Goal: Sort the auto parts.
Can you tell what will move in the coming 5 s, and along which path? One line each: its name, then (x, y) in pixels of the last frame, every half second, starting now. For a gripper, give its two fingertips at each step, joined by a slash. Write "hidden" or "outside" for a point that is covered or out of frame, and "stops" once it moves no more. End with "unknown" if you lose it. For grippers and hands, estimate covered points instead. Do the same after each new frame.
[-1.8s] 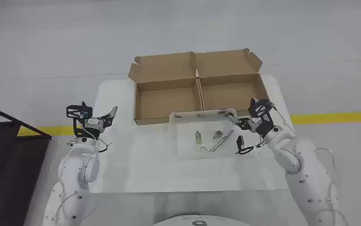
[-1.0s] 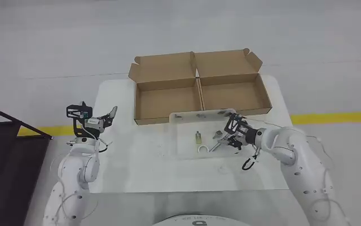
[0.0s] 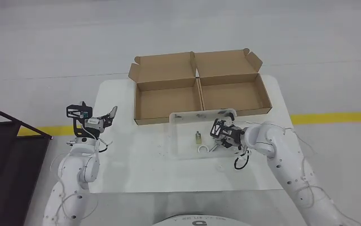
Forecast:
small metal fitting: (218, 134) (213, 132) (207, 128) (209, 120) (227, 110) (246, 101) (259, 94) (254, 93) (242, 99) stops
robot's right gripper: (215, 145)/(221, 127) (215, 139)/(216, 134) (208, 130)/(209, 126) (210, 123)/(211, 120) (214, 122)/(215, 119) (247, 102)/(248, 100) (259, 94)/(261, 93) (252, 94)/(255, 94) (244, 102)/(257, 94) (236, 126)/(241, 103) (221, 135)/(229, 111)

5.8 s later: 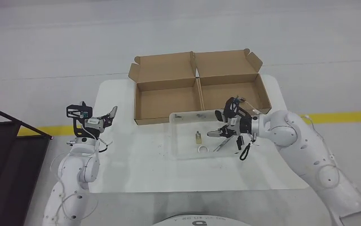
robot's left gripper: (81, 103)/(118, 107) (111, 104)/(145, 121) (115, 103)/(147, 123) (173, 120)/(183, 155) (192, 121)/(200, 147) (200, 119)/(205, 147) (199, 119)/(203, 141) (199, 118)/(204, 146) (198, 118)/(203, 149) (198, 123)/(205, 153) (203, 127)/(208, 152)
robot's right gripper: (208, 137)/(215, 114) (226, 124)/(235, 99) (227, 123)/(236, 98) (227, 123)/(236, 98) (251, 107)/(266, 87) (253, 111)/(270, 92) stops

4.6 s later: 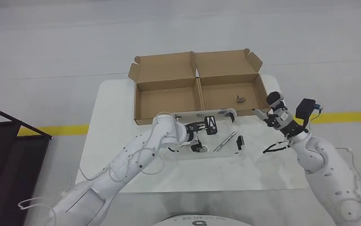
white ring: (203, 150) (204, 149) (204, 147) (205, 144) (207, 144) (209, 143) (212, 142) (194, 127) (188, 121) (171, 105) (158, 92)
robot's left gripper: (199, 124)/(206, 154) (204, 129)/(208, 150) (205, 132)/(208, 145) (206, 130)/(209, 143) (204, 133)/(207, 146) (206, 137)/(206, 140) (212, 137)/(212, 138) (193, 119)/(193, 119) (189, 115)/(189, 116) (169, 94)/(169, 94) (162, 91)/(162, 91)

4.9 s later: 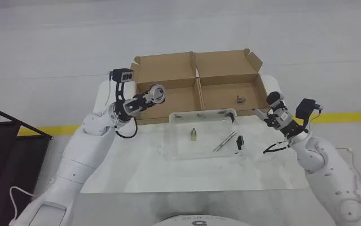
white ring: (158, 93) (157, 90) (156, 87) (161, 92) (163, 92) (164, 92) stops
robot's left gripper: (163, 90)/(162, 91) (147, 74)/(147, 74) (145, 71)/(145, 71) (158, 87)/(158, 88) (156, 83)/(165, 92) (149, 78)/(170, 99) (148, 78)/(169, 98) (155, 83)/(173, 111) (182, 105)/(186, 140) (200, 120)/(199, 137) (202, 120)/(199, 140)

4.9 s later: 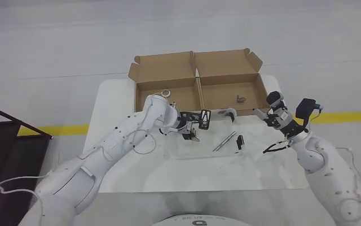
metal rod: (225, 142) (225, 142) (219, 139) (209, 132) (206, 129) (205, 129) (204, 129) (205, 131) (205, 133) (205, 132) (205, 130)
robot's left gripper: (202, 120)/(198, 142) (199, 120)/(196, 140) (201, 118)/(198, 137) (199, 115)/(195, 137) (199, 120)/(195, 141) (202, 126)/(199, 143) (202, 127)/(200, 140) (199, 132)/(199, 132) (197, 130)/(196, 133) (200, 124)/(196, 144) (202, 126)/(199, 139)

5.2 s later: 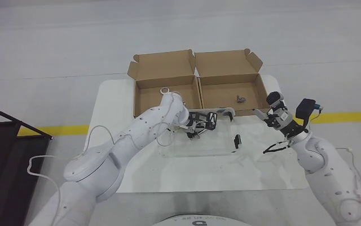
metal rod: (205, 130) (205, 131) (204, 128) (200, 125) (193, 136) (196, 141) (200, 146) (202, 149) (201, 146) (201, 142) (201, 138)
robot's left gripper: (201, 126)/(199, 139) (200, 129)/(199, 135) (200, 130)/(200, 130) (198, 118)/(197, 118) (190, 123)/(190, 123) (195, 126)/(194, 137) (197, 129)/(195, 142) (196, 120)/(193, 148) (196, 123)/(191, 152) (198, 134)/(196, 148) (201, 133)/(199, 146)

